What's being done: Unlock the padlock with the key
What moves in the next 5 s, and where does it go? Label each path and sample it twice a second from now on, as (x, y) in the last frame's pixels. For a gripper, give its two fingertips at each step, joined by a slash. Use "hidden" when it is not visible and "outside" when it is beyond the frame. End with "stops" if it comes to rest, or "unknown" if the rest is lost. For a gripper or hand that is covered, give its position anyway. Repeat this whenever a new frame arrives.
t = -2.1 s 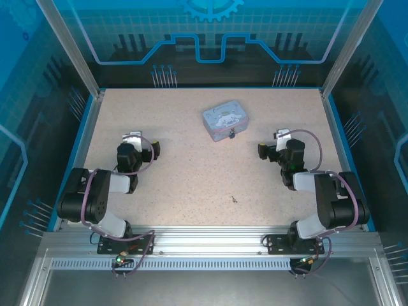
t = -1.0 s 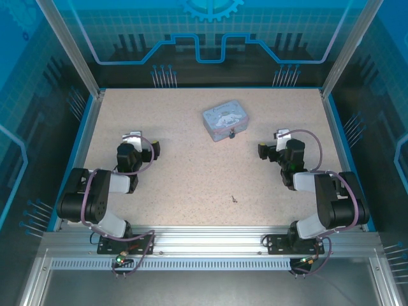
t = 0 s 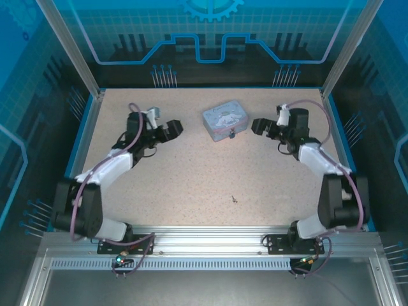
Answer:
light blue tin box: (226, 120) (226, 120) (225, 121) (216, 135) (208, 152) stops
small padlock: (232, 135) (232, 135) (229, 136) (215, 150) (200, 167) stops
robot's left gripper: (166, 132)/(181, 126) (196, 130)/(209, 123) (205, 127)/(217, 119) (197, 135)/(210, 128) (190, 144)/(205, 138) (171, 131)/(185, 124) (162, 143)/(176, 139) (157, 144)/(172, 140) (156, 145)/(172, 140) (156, 145)/(172, 141) (161, 144)/(174, 141)
robot's right gripper: (254, 124)/(271, 127) (238, 110)/(252, 116) (229, 112)/(241, 115) (223, 133)/(235, 135) (213, 161)/(228, 160) (230, 166)/(246, 164) (233, 199)/(246, 196) (228, 200)/(237, 197) (232, 201)/(238, 199) (234, 200)/(235, 200) (229, 188)/(229, 188)

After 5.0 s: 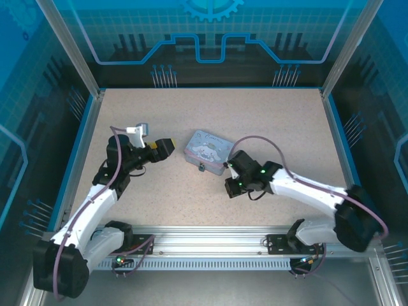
robot's left gripper: (161, 144)/(174, 141) (190, 145)/(193, 150) (208, 155)/(209, 160) (213, 160)/(214, 165) (214, 161)/(214, 161) (214, 154)/(214, 154) stops
robot's right gripper: (229, 188)/(229, 188) (220, 166)/(220, 166) (215, 168)/(215, 168) (213, 167)/(213, 167) (213, 170)/(216, 165) (226, 162)/(227, 154) (216, 165)/(217, 158) (212, 163)/(213, 159) stops

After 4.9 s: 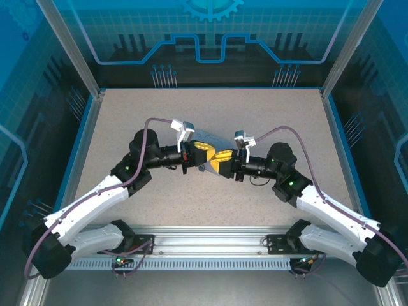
small metal key: (213, 158) (213, 158) (213, 159) (216, 162) (216, 163) (206, 149) stops
robot's left gripper: (215, 151)/(215, 151) (215, 151)/(215, 151) (215, 150)/(215, 151) (202, 138)/(209, 148) (183, 166)/(196, 170) (187, 170)/(199, 172) (190, 168)/(201, 171) (194, 165)/(203, 168) (198, 164)/(206, 168) (202, 164)/(208, 167) (204, 164)/(211, 166)
robot's right gripper: (212, 162)/(213, 158) (215, 160)/(215, 159) (215, 159)/(215, 159) (222, 161)/(222, 161) (218, 167)/(219, 167) (207, 152)/(208, 152) (208, 153)/(208, 153) (208, 153)/(208, 153) (208, 153)/(208, 153) stops

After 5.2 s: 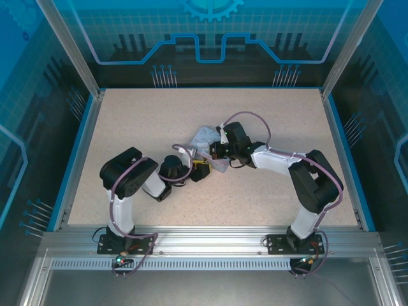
small metal key: (209, 148) hidden hidden hidden (222, 174) (222, 174) (220, 174) (219, 173) (219, 172) stops
robot's left gripper: (204, 163)/(211, 166) (205, 163)/(212, 165) (207, 163)/(211, 164) (206, 164)/(210, 165) (208, 165)/(211, 164) (211, 167)/(214, 165) stops
robot's right gripper: (211, 150)/(211, 150) (210, 151)/(210, 151) (210, 151)/(210, 151) (218, 152)/(218, 152) (228, 180)/(229, 180) (223, 179)/(223, 179) (222, 177)/(222, 177) (221, 176)/(221, 176) (222, 176)/(222, 175) stops

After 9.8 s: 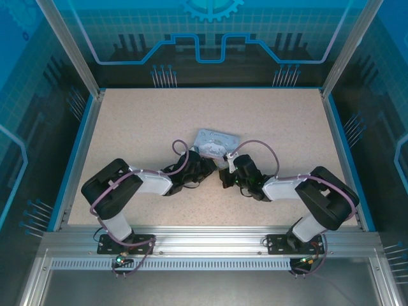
robot's left gripper: (214, 168)/(216, 166) (209, 175)/(215, 170) (202, 173)/(208, 166) (207, 175)/(212, 168) (210, 174)/(213, 168) (213, 169)/(215, 165) (213, 168)/(214, 166) (212, 167)/(213, 166) (211, 165)/(211, 165) (211, 162)/(212, 162) (212, 162)/(212, 161)
robot's right gripper: (220, 171)/(220, 171) (218, 172)/(218, 172) (217, 172)/(217, 171) (216, 172)/(216, 172) (215, 172)/(216, 172) (216, 172)/(216, 172) (216, 172)/(216, 172) (214, 171)/(216, 171) (220, 171)/(230, 168) (221, 173)/(230, 163) (220, 172)/(226, 160)

